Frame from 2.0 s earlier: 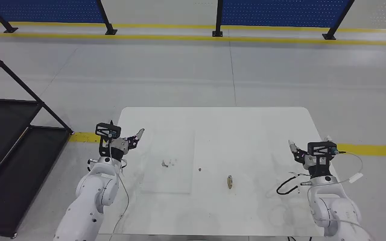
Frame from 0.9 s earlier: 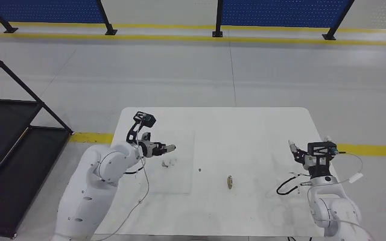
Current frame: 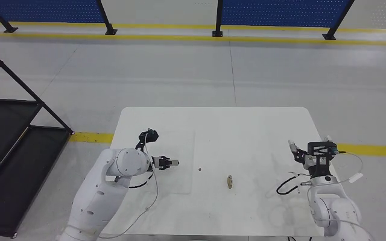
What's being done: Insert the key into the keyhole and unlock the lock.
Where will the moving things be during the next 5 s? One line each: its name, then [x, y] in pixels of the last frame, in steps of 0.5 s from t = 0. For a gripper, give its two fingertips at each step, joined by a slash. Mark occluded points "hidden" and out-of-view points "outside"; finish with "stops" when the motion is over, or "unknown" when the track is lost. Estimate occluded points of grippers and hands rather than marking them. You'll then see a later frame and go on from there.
small silver key: hidden hidden [165, 164] [165, 164] [166, 164] [174, 157] [162, 159] [160, 154] stops
robot's left gripper: [151, 164]/[180, 162] [157, 165]/[171, 164] [159, 164]/[167, 164] [163, 164]/[168, 164] [165, 163]/[165, 163] [174, 156]/[175, 156] [162, 157]/[162, 157] [159, 152]/[159, 152] stops
robot's right gripper: [287, 141]/[328, 139] [287, 141]/[328, 139] [287, 141]/[328, 139] [287, 141]/[328, 139] [287, 141]/[328, 139] [287, 141]/[328, 139] [287, 141]/[328, 139] [287, 141]/[328, 139] [256, 147]/[294, 135] [228, 165]/[261, 147] [221, 174]/[252, 156]

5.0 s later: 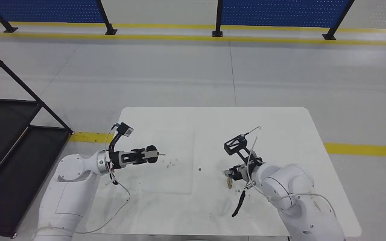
brass padlock: [230, 182] [230, 182] [230, 182] hidden hidden hidden hidden hidden [212, 163] [211, 162] [211, 160]
robot's right gripper: [221, 174]/[252, 156] [220, 178]/[250, 162] [212, 184]/[243, 170] [217, 187]/[246, 173] [221, 189]/[239, 179] [222, 188]/[234, 181] [227, 184]/[228, 184] [220, 177]/[220, 177] [207, 170]/[208, 170] [206, 164]/[206, 164] [205, 160]/[205, 161]

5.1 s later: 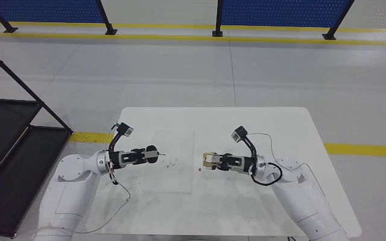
small silver key: [160, 154] [160, 154] [160, 154] [163, 153] [180, 157] [188, 158] [190, 159] [194, 162] [196, 161] [197, 160] [191, 158]
robot's left gripper: [159, 152]/[159, 152] [159, 152]/[159, 152] [159, 152]/[159, 152] [162, 151]/[162, 151] [180, 155]/[180, 155] [188, 157]/[188, 157] [189, 157]/[189, 157] [193, 161]/[193, 161] [195, 159]/[195, 159] [196, 158]/[196, 158] [190, 155]/[190, 155]

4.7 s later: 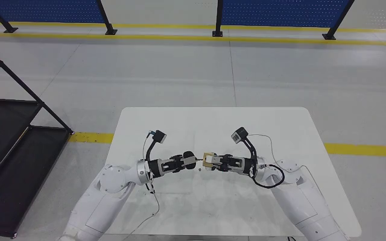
small silver key: [198, 160] [186, 157] [182, 148] [179, 141] [184, 140] [186, 141] [187, 144] [187, 149] [187, 158] [189, 158] [192, 161]
robot's left gripper: [197, 158]/[197, 158] [185, 155]/[185, 155] [180, 145]/[180, 145] [179, 139]/[179, 139] [183, 143]/[183, 143] [184, 144]/[184, 144] [188, 148]/[188, 148] [187, 151]/[187, 152] [186, 161]/[186, 161] [188, 161]/[188, 161] [190, 166]/[190, 166]

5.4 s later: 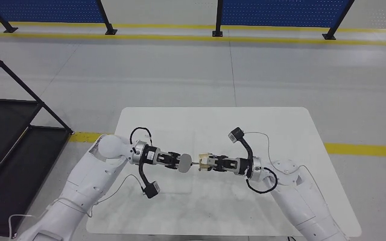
small silver key: [194, 163] [194, 158] stops
robot's left gripper: [192, 165]/[192, 165] [192, 161]/[192, 161] [192, 158]/[192, 158] [193, 158]/[193, 158] [194, 160]/[194, 160] [194, 160]/[194, 160] [195, 159]/[195, 159] [195, 159]/[195, 159] [192, 156]/[193, 157] [191, 137]/[182, 166] [190, 138]/[182, 172]
robot's right gripper: [201, 162]/[201, 162] [202, 156]/[202, 156] [203, 154]/[202, 154] [202, 154]/[202, 155] [201, 156]/[201, 156] [200, 157]/[200, 157] [199, 159]/[199, 159] stops

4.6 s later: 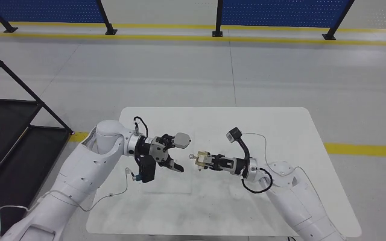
robot's left gripper: [190, 139]/[182, 172] [190, 138]/[182, 172] [190, 138]/[182, 172] [189, 137]/[183, 172] [181, 124]/[179, 169] [184, 133]/[181, 171] [184, 131]/[181, 168] [181, 134]/[179, 161] [181, 144]/[177, 162] [189, 152]/[186, 162] [191, 155]/[190, 160]

